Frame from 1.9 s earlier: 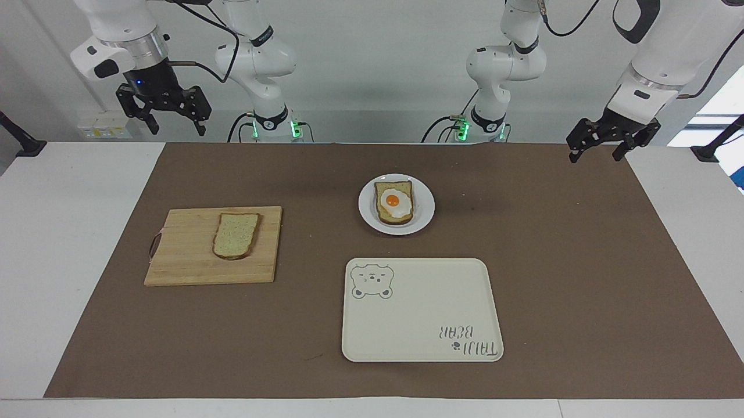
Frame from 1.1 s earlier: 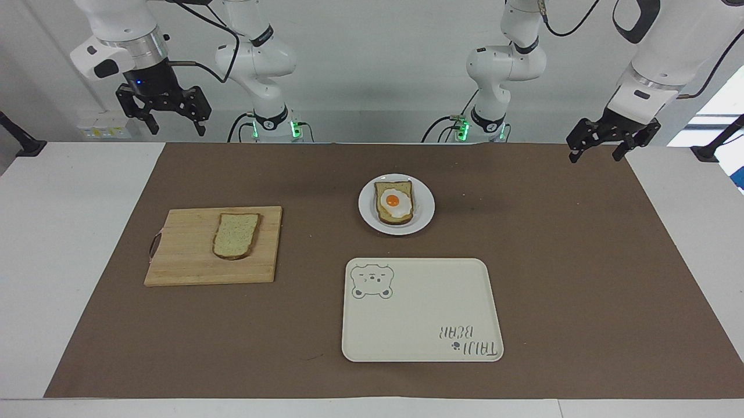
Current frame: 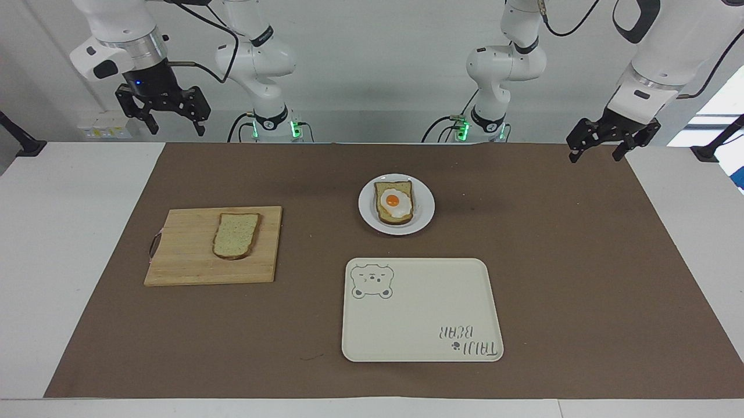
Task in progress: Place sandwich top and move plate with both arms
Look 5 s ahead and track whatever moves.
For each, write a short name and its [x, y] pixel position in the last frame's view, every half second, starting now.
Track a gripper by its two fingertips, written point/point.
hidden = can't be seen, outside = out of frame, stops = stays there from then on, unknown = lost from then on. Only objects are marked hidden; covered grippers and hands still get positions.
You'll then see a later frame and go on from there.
robot's right gripper: [156, 131]/[200, 133] [158, 130]/[201, 132] [160, 130]/[203, 132] [160, 130]/[203, 132] [160, 129]/[203, 131] [160, 129]/[203, 131] [160, 130]/[203, 131] [170, 165]/[211, 164] [178, 210]/[214, 206] [196, 234]/[228, 230] [203, 241]/[233, 236]

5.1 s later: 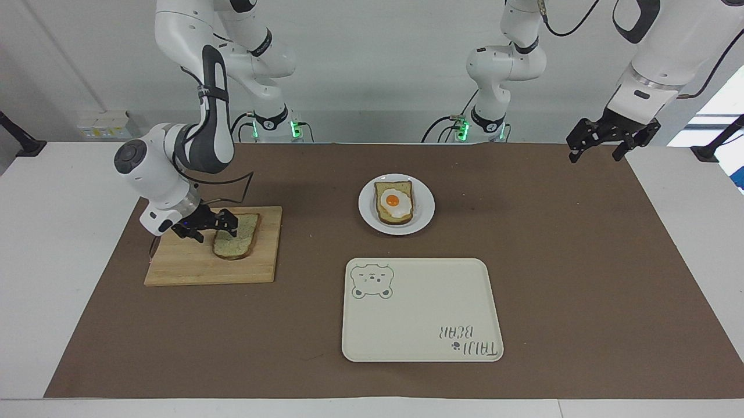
plain bread slice: [236, 235] [236, 235] [236, 236] [237, 236] [237, 236] [238, 234] [239, 230] [243, 220] [255, 215] [308, 204] [358, 195]
robot's right gripper: [202, 243]/[233, 237] [204, 243]/[234, 238] [216, 244]/[228, 242] [220, 243]/[224, 243] [220, 243]/[224, 243] [220, 243]/[224, 242] [221, 236]/[225, 235] [229, 224]/[233, 223] [255, 218]/[259, 217] [291, 212]/[295, 211] [341, 202]/[345, 200]

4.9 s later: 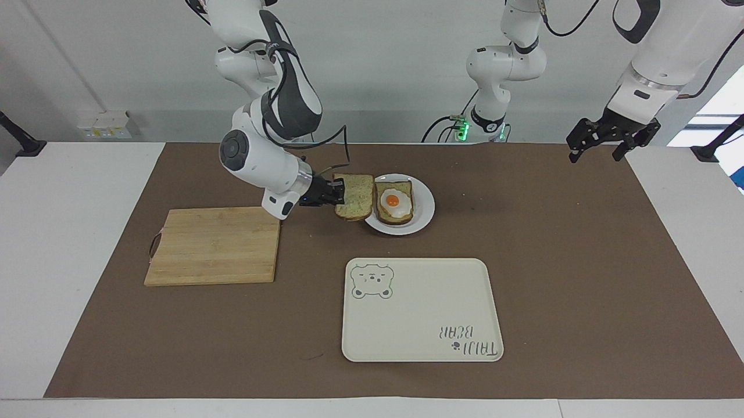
plain bread slice: [353, 196] [384, 188] [396, 191] [399, 198] stops
robot's left gripper: [575, 159]/[615, 158] [575, 159]/[615, 158] [575, 159]/[615, 158] [575, 159]/[615, 158] [575, 159]/[615, 158] [575, 159]/[615, 158] [575, 158]/[616, 156] [568, 162]/[607, 161] [548, 176]/[582, 181] [532, 183]/[561, 193] [506, 194]/[532, 206]
robot's right gripper: [335, 204]/[339, 202] [367, 194]/[371, 192] [382, 194]/[386, 193] [382, 204]/[386, 202] [383, 206]/[387, 205] [374, 211]/[393, 204] [344, 222]/[374, 211] [301, 227]/[334, 219] [265, 219]/[302, 215] [228, 198]/[268, 195] [214, 178]/[254, 177]

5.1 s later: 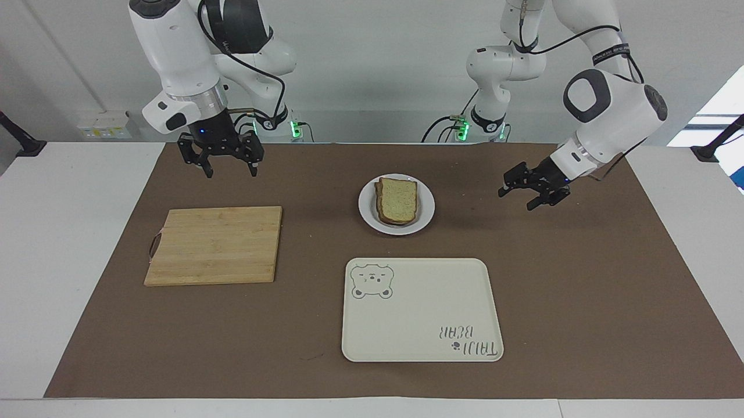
plain bread slice: [399, 200] [399, 200] [399, 200] [399, 200] [399, 200] [399, 200] [399, 200] [398, 199] [396, 197] [408, 200] [425, 210]
white round plate: [396, 204] [396, 204] [396, 204] [396, 204] [396, 204] [396, 204] [396, 204] [395, 204] [396, 202] [408, 204] [424, 215]
bread slice with fried egg: [394, 202] [394, 202] [394, 202] [394, 202] [394, 202] [394, 202] [394, 202] [393, 202] [394, 201] [406, 203] [422, 214]
robot's left gripper: [502, 195]/[528, 207] [466, 199]/[488, 212] [440, 204]/[461, 215] [434, 202]/[453, 213] [424, 200]/[440, 210] [426, 203]/[433, 208] [427, 203]/[431, 206] [424, 202]/[426, 203] [426, 198]/[427, 199] [439, 198]/[439, 199] [457, 207]/[458, 208]
robot's right gripper: [212, 175]/[253, 174] [184, 152]/[227, 151] [154, 126]/[198, 126] [154, 127]/[198, 127] [156, 130]/[200, 129] stops

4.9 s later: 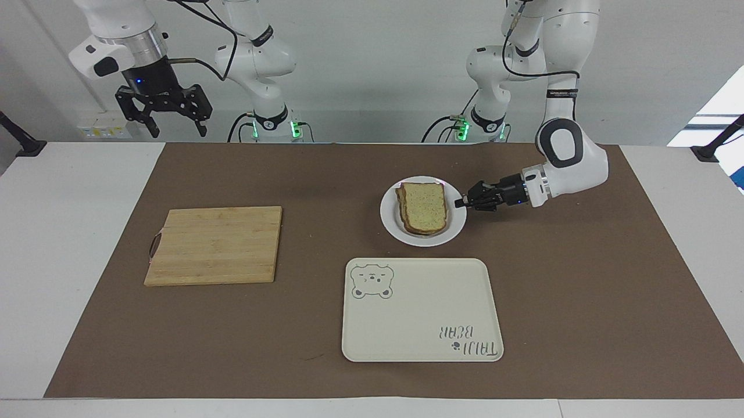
plain bread slice: [424, 207] [430, 231] [434, 269] [431, 282] [427, 286] stops
white round plate: [423, 211] [429, 236] [432, 274] [430, 286] [425, 291] stops
bread slice with fried egg: [421, 210] [426, 235] [429, 273] [426, 284] [422, 288] stops
robot's left gripper: [455, 205]/[456, 206] [464, 231]/[464, 232] [468, 266]/[468, 266] [464, 276]/[465, 276] [459, 282]/[460, 282] [461, 281]/[467, 287] [470, 273]/[480, 282] [488, 259]/[508, 265] [534, 252]/[565, 255] [562, 227]/[597, 222] [571, 205]/[605, 199]

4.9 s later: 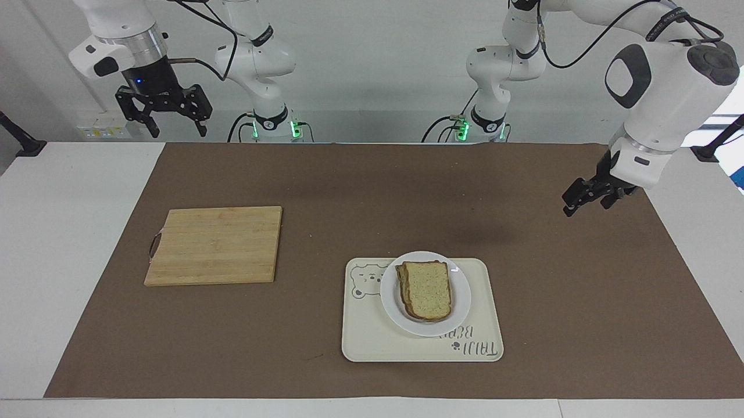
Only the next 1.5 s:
robot's left gripper: [569, 211]/[604, 204] [572, 162]/[610, 158] [569, 151]/[608, 150] [572, 148]/[611, 147]

